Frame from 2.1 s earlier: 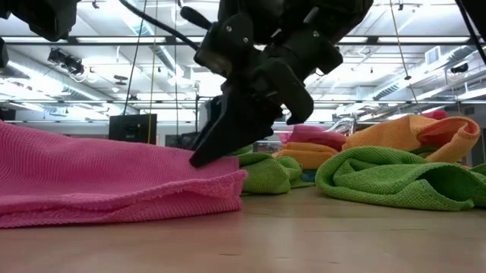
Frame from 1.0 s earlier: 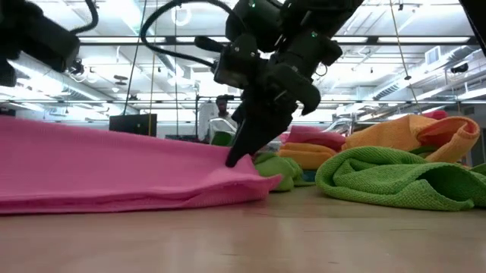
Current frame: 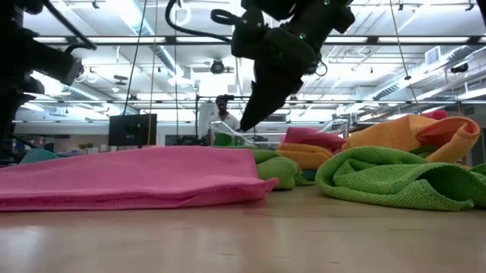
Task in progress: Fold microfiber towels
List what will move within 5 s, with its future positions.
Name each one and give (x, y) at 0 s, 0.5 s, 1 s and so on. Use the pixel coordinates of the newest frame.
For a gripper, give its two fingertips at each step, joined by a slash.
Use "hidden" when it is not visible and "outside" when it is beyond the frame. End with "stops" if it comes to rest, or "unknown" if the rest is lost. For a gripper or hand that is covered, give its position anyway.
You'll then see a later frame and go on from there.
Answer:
pink microfiber towel: (129, 180) (129, 180) (129, 180) (129, 180) (129, 180) (128, 181) (118, 183) (101, 186) (91, 190) (82, 194) (76, 196)
robot's right gripper: (242, 124)/(242, 128) (217, 86)/(222, 94) (196, 48)/(211, 64) (195, 31)/(212, 50) (158, 51)/(180, 74) (110, 132)/(142, 144) (103, 171)/(137, 176) (83, 129)/(120, 141) (60, 118)/(104, 135) (95, 149)/(134, 156) (123, 92)/(157, 107)

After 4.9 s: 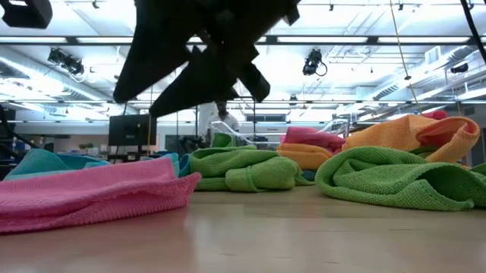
robot's left gripper: outside outside outside (10, 162)/outside (53, 68)/outside outside outside outside outside outside (80, 140)/(73, 141)
robot's right gripper: (122, 98)/(155, 112) (124, 86)/(159, 102) (124, 85)/(159, 102) (125, 87)/(160, 104) (150, 67)/(181, 84) (141, 79)/(173, 92) (137, 76)/(170, 90) (138, 76)/(170, 90) (138, 76)/(170, 90) (136, 74)/(169, 88) (135, 73)/(169, 87)

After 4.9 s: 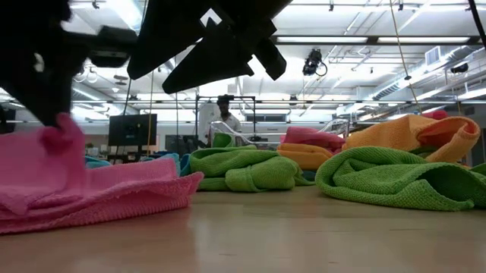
robot's left gripper: (69, 134)/(64, 135) (88, 150)/(45, 157) (50, 123)/outside (69, 168)/(7, 173) (65, 130)/outside (94, 123)/(14, 125) (122, 171)/(67, 175) (111, 183)/(65, 184) (90, 198)/(65, 199) (82, 169)/(76, 168) (75, 124)/(70, 124)
robot's right gripper: (135, 73)/(169, 88) (135, 72)/(169, 87) (146, 72)/(178, 86) (106, 29)/(146, 59) (99, 18)/(142, 52) (115, 36)/(154, 63) outside/(242, 8) outside/(236, 9) outside/(234, 7) stops

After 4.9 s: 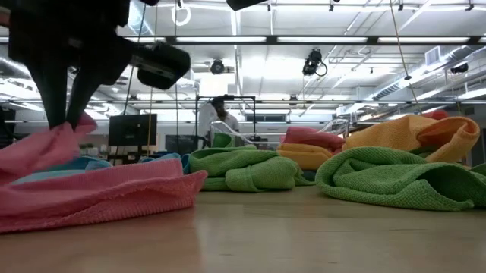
pink microfiber towel: (82, 188) (90, 184) (94, 190) (95, 190) (96, 189) (95, 189) (93, 189) (93, 189) (90, 189) (80, 191) (74, 193)
robot's left gripper: (57, 134)/(55, 134) (153, 119)/(151, 120) (167, 176)/(163, 177) (160, 131)/(115, 142) (9, 136)/outside (31, 149)/outside (14, 158)/outside (16, 183)/outside outside outside outside
robot's right gripper: outside/(234, 7) outside/(235, 4) outside/(236, 5) outside/(241, 2) outside/(210, 14) (172, 41)/(191, 55) (169, 35)/(188, 50) (165, 24)/(185, 43) (167, 49)/(187, 64) (134, 123)/(155, 129) (117, 206)/(141, 202)

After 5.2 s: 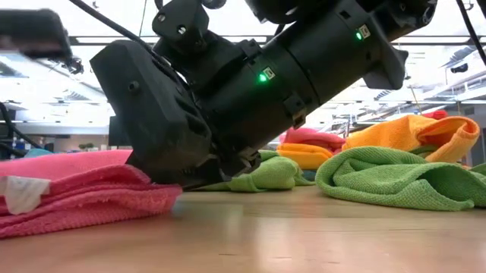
pink microfiber towel: (74, 193) (79, 196) (84, 198) (88, 200) stops
robot's left gripper: outside (39, 136)/(26, 139) outside outside outside outside (58, 124)/outside outside outside outside (29, 123)/(6, 130)
robot's right gripper: (117, 211)/(142, 207) (126, 213)/(147, 211) (142, 201)/(161, 199) (163, 156)/(186, 160) (124, 84)/(165, 107) (113, 81)/(154, 97) (90, 53)/(125, 62) (159, 160)/(158, 135) (188, 182)/(171, 155) (220, 137)/(199, 125) (228, 73)/(216, 82)

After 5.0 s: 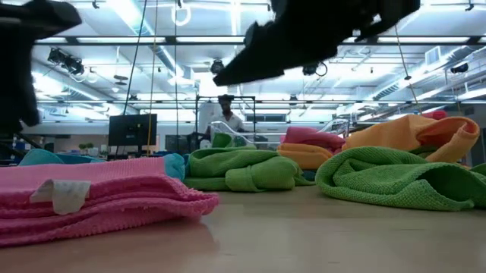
pink microfiber towel: (88, 200) (88, 200) (88, 200) (88, 200) (91, 199) (96, 200) (97, 202) (99, 200) (102, 190) (106, 190) (94, 193)
robot's left gripper: (29, 123)/(6, 130) (39, 116)/outside outside (12, 181)/outside (40, 183)/outside (30, 191)/outside (18, 193)/outside (44, 184)/(40, 186) (41, 164)/(34, 165) (41, 163)/(33, 164) (18, 164)/(9, 165)
robot's right gripper: (228, 73)/(216, 82) (208, 62)/(198, 80) (208, 58)/(199, 79) (207, 53)/(198, 75) (208, 52)/(198, 75) (155, 155)/(157, 155) (167, 203)/(170, 196) (170, 208)/(173, 200) (184, 210)/(184, 202) (161, 104)/(163, 116) (112, 124)/(123, 134)

